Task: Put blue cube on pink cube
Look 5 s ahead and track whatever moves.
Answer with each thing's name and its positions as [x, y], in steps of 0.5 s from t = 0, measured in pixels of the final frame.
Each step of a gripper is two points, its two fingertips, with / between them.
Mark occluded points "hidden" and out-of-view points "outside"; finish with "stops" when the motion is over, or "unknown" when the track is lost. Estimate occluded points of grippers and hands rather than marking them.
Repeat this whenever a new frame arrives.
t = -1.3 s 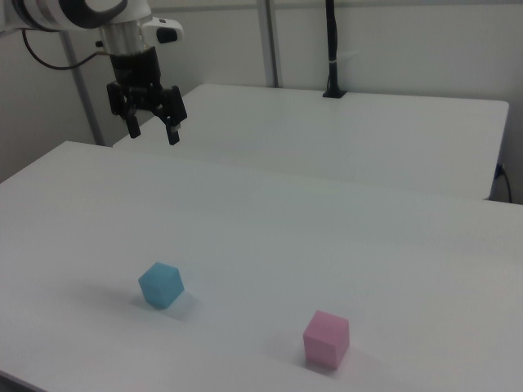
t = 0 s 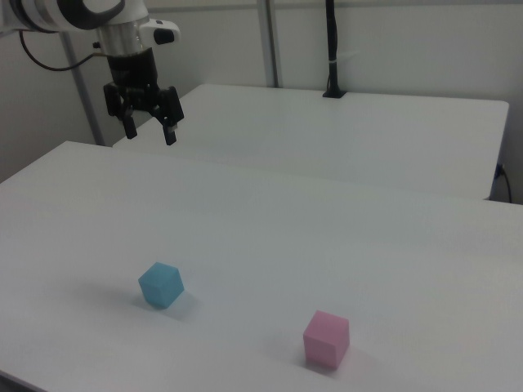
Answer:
blue cube: [161, 285] [161, 285] [161, 285] [161, 285] [161, 285] [161, 285] [160, 279] [158, 271] [136, 211] [169, 206] [224, 226]
gripper: [171, 144]/[135, 138] [139, 139]/[104, 135] [120, 154]/[86, 148] [129, 198]/[97, 191] [162, 271]/[133, 260] [174, 280]/[144, 269] [177, 293]/[151, 283] [174, 287]/[155, 280] [149, 219]/[129, 214] [151, 196]/[129, 191] [229, 230]/[202, 224]

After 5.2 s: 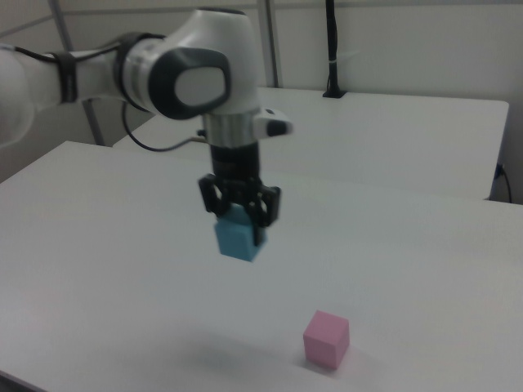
blue cube: [241, 233] [268, 256] [295, 279] [318, 299] [320, 303] [320, 307] [320, 310] stops
gripper: [256, 243]/[229, 236] [292, 260]/[264, 253] [326, 292]/[297, 284] [336, 311]/[308, 303] [339, 314]/[309, 306] [348, 313]/[302, 300] [346, 279]/[300, 270] [244, 176]/[208, 170] [195, 147]/[165, 141] [183, 145]/[153, 139] [176, 149]/[145, 140]

